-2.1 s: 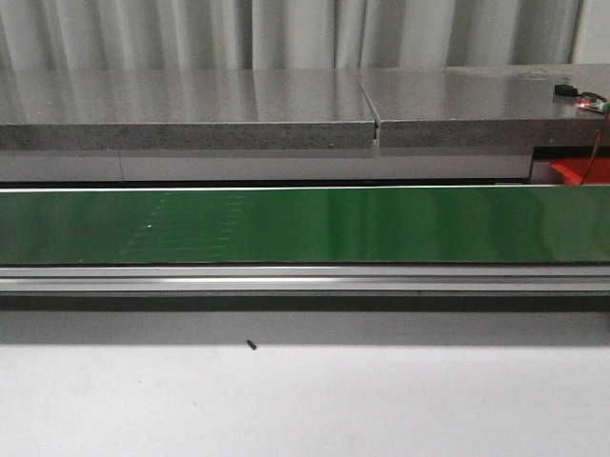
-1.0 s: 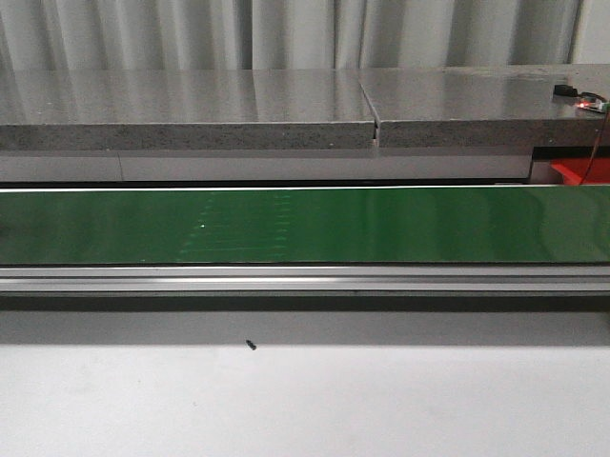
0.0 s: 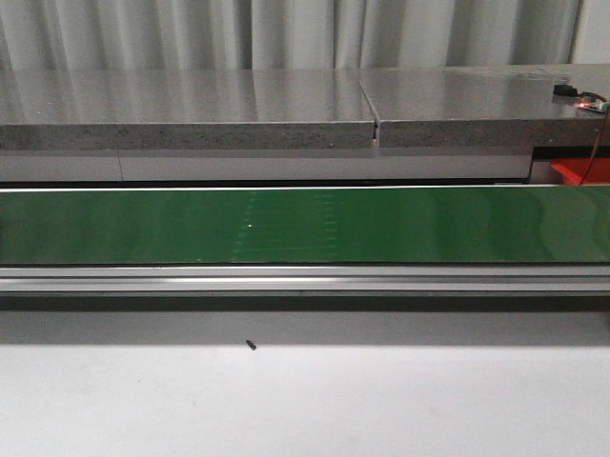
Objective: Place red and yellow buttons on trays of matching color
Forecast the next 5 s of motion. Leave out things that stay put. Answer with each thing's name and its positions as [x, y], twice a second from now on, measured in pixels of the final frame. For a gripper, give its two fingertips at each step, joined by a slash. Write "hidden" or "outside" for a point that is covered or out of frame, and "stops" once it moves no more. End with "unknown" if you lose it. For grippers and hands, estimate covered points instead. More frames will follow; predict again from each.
red mushroom push button: hidden [3, 199] [10, 189] [29, 187] [56, 187] [85, 187] [109, 187] [136, 186] [159, 186] [184, 186] [210, 186]

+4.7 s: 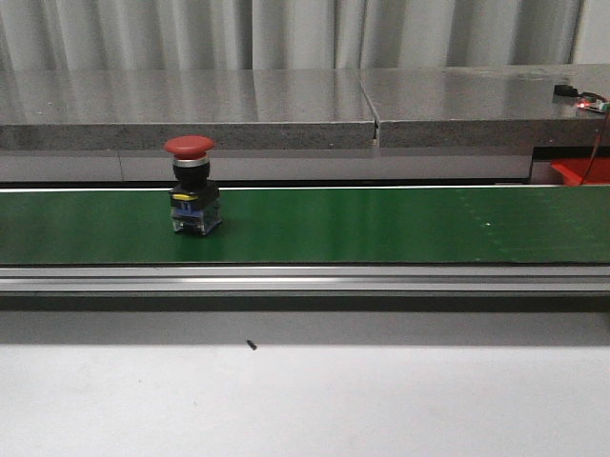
red mushroom push button: [193, 186] [221, 186] [249, 186] [277, 185] [306, 185] [333, 185] [358, 185] hidden hidden hidden hidden
red mushroom push button: hidden hidden hidden [10, 186] [28, 183] [52, 183] [76, 182] [100, 182] [124, 182] [149, 182] [176, 181]
robot's right gripper: outside outside outside outside outside [507, 30]/[572, 51] [389, 105]/[448, 115] [348, 160]/[396, 160] [382, 146]/[411, 145] [605, 12]/outside outside

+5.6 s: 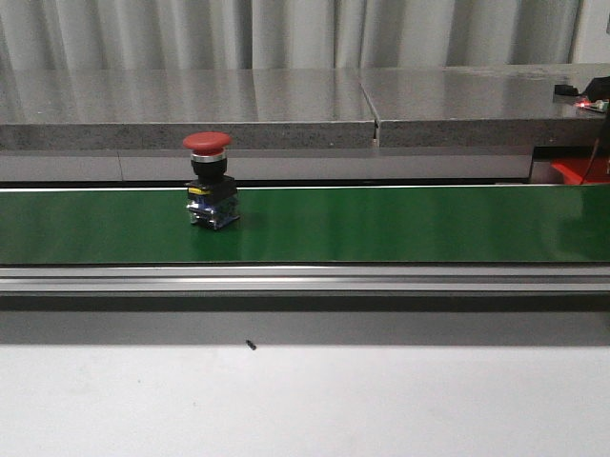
red mushroom push button: [211, 181] [241, 181] [269, 181] [292, 181] [317, 181] [345, 180] [372, 180] [399, 180] [423, 175] [536, 96] hidden
robot's right gripper: outside [606, 168]/outside [599, 150]/outside outside [582, 46]/outside [465, 120]/[508, 121] [400, 118]/[451, 114] [384, 148]/[433, 140] [396, 162]/[421, 158] [503, 45]/[529, 45] outside

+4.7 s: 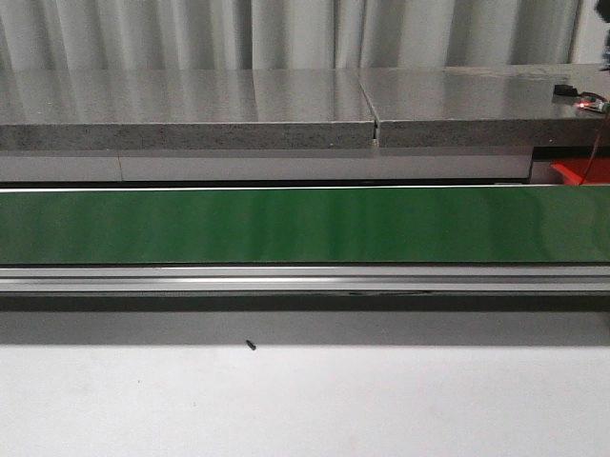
robot's right gripper: [608, 11]/outside outside outside outside outside outside outside outside outside outside outside

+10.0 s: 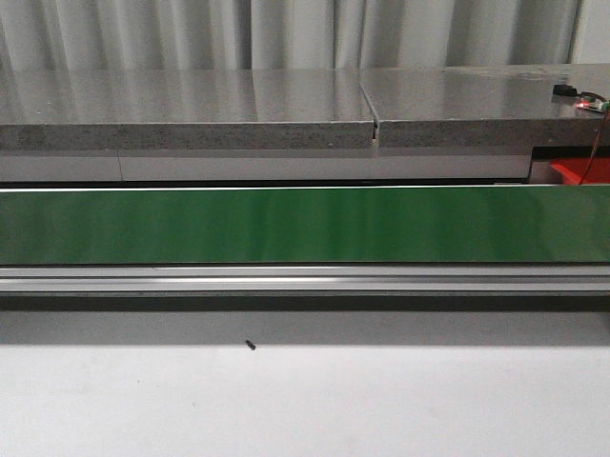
yellow mushroom push button: hidden hidden hidden hidden hidden hidden hidden hidden [1, 209] [4, 197] [12, 186]

